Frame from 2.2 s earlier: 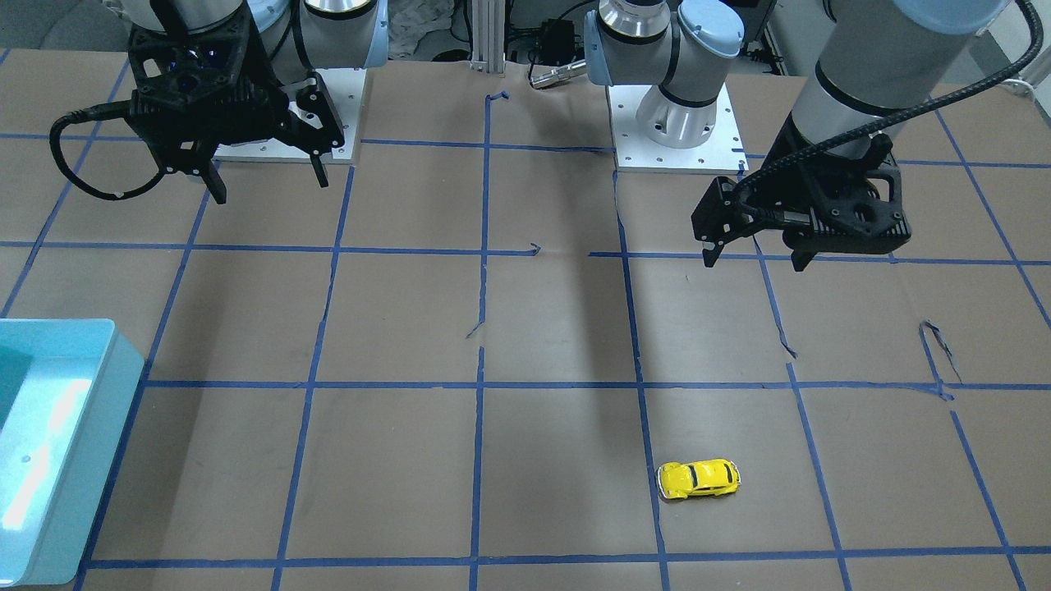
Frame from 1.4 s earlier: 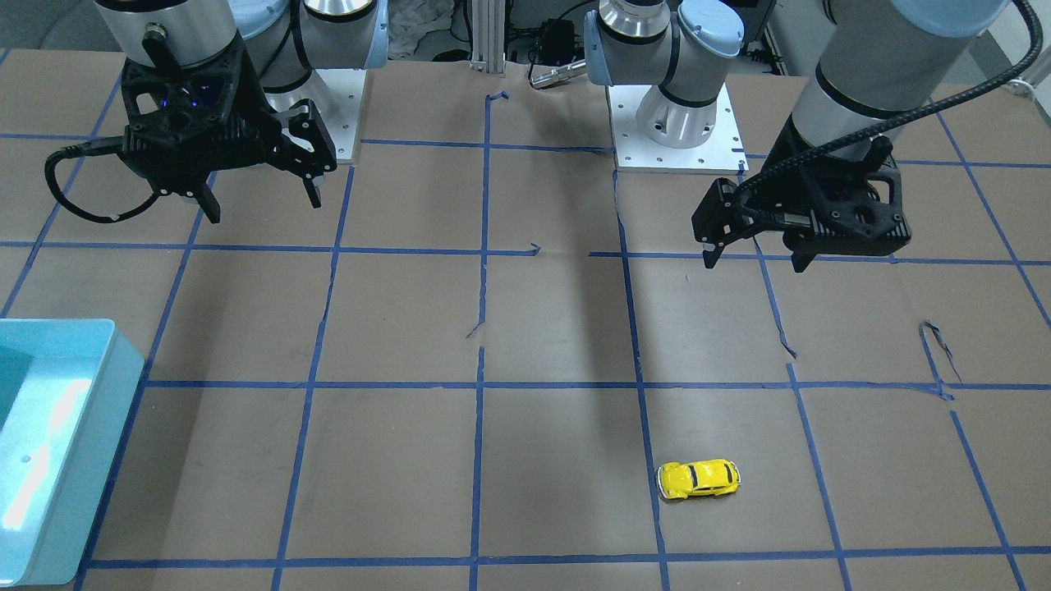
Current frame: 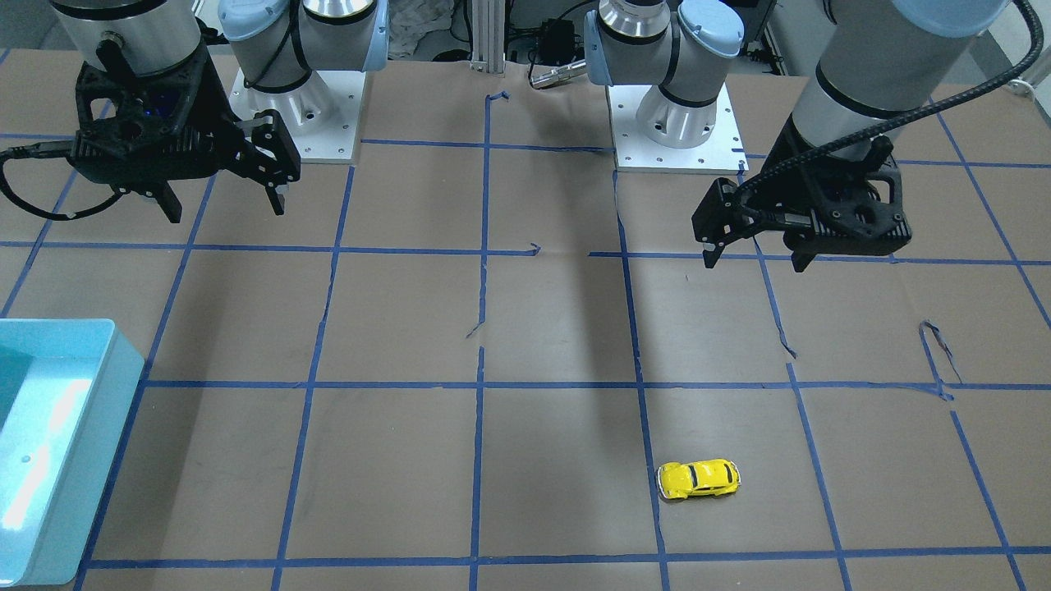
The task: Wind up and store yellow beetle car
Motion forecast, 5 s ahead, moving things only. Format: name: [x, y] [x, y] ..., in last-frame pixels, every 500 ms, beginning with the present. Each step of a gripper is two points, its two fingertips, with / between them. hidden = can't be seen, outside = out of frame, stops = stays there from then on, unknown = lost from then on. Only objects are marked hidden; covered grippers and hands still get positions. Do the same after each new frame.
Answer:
robot's left gripper: [784, 270]/[705, 267] [786, 272]/[705, 269] [788, 278]/[707, 275] [788, 281]/[707, 279] [787, 279]/[707, 277] [787, 289]/[707, 286] [791, 305]/[724, 328] [760, 344]/[730, 399] [717, 396]/[719, 461] [688, 438]/[700, 501] [681, 448]/[694, 511]

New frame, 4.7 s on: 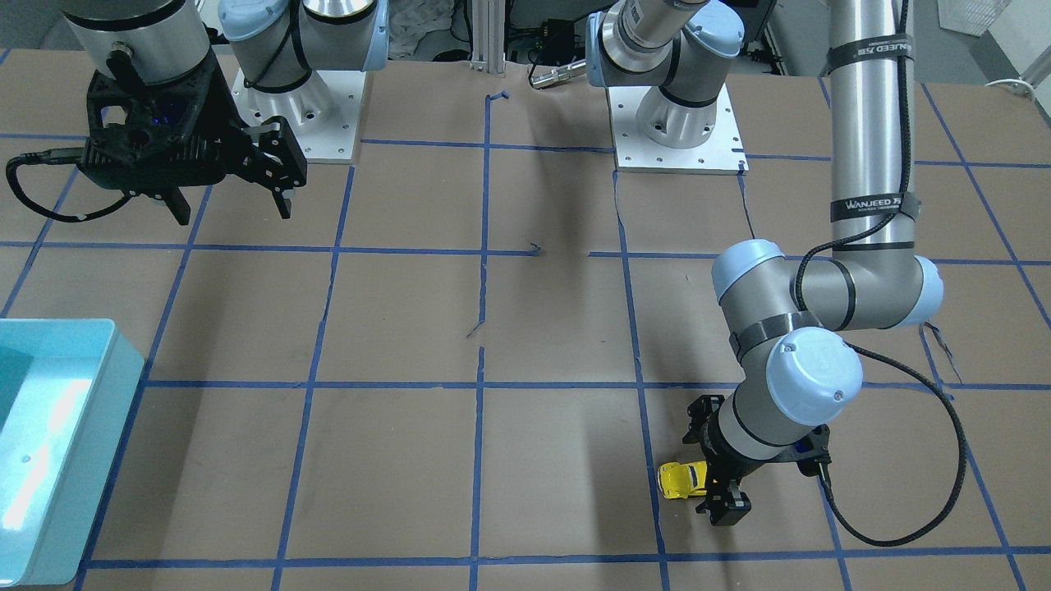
yellow beetle toy car: [698, 479] [698, 479] [689, 482] [678, 486] [666, 485] [650, 478] [634, 472] [671, 474] [714, 477] [757, 480] [672, 481]
robot's left gripper: [684, 444]/[697, 507] [680, 448]/[694, 510] [682, 455]/[693, 506] [684, 472]/[691, 501] [634, 470]/[640, 499] [605, 459]/[608, 489] [618, 457]/[619, 485] [643, 460]/[644, 489] [689, 465]/[691, 494] [741, 467]/[746, 496] [766, 464]/[775, 498]

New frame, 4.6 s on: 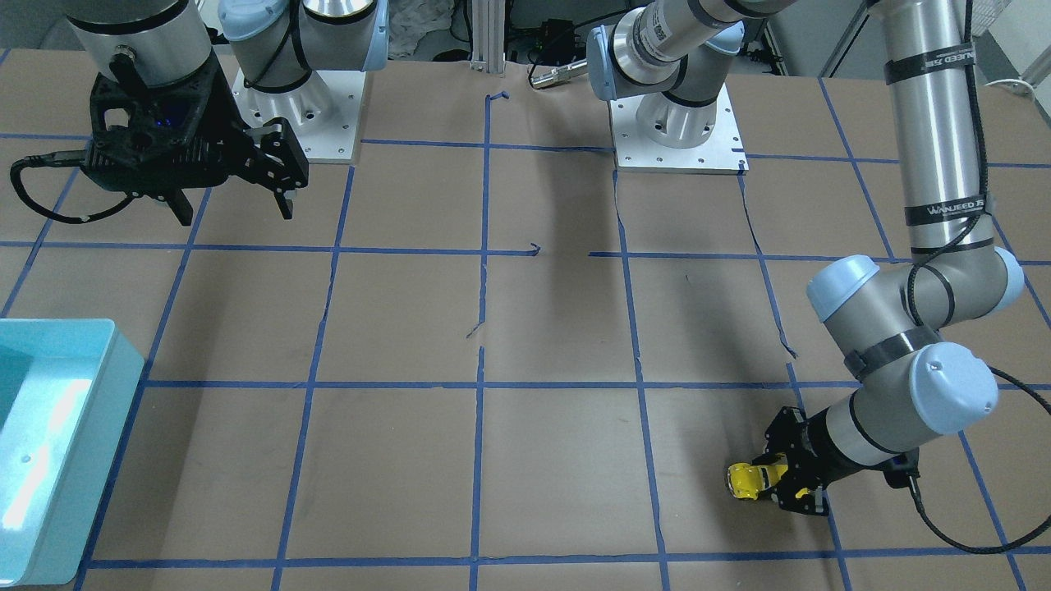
yellow beetle toy car: [765, 481] [652, 481] [538, 481] [352, 483] [271, 483] [189, 483] [166, 483] stops
robot's left gripper: [750, 467]/[755, 495] [767, 460]/[779, 503] [764, 452]/[778, 509] [805, 427]/[786, 484] [878, 338]/[827, 386] [880, 253]/[813, 289] [816, 256]/[733, 266] [795, 255]/[713, 258] [780, 258]/[700, 259] stops
robot's right gripper: [285, 214]/[194, 219] [286, 214]/[195, 219] [285, 216]/[194, 222] [286, 216]/[195, 222] [286, 217]/[196, 223] [274, 247]/[182, 256] [198, 326]/[110, 368] [153, 400]/[95, 467] [170, 433]/[145, 501] [182, 438]/[164, 500] [180, 455]/[169, 494]

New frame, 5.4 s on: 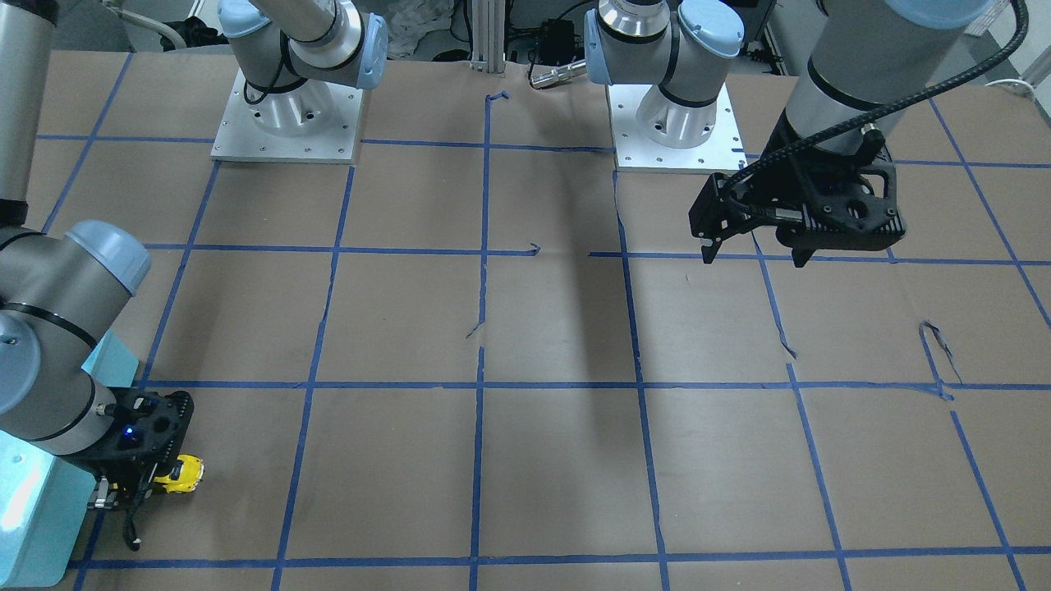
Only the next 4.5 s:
yellow beetle toy car: [161, 474] [66, 457] [4, 445] [7, 444] [9, 443] [12, 451] stops
robot's left gripper: [785, 266]/[704, 263] [794, 273]/[711, 271] [797, 275]/[714, 273] stops
robot's right gripper: [170, 454]/[158, 487] [102, 440]/[83, 477] outside outside [14, 424]/[1, 456] outside [27, 393]/outside [147, 370]/[61, 433] [275, 315]/[181, 352] [295, 227]/[199, 243]

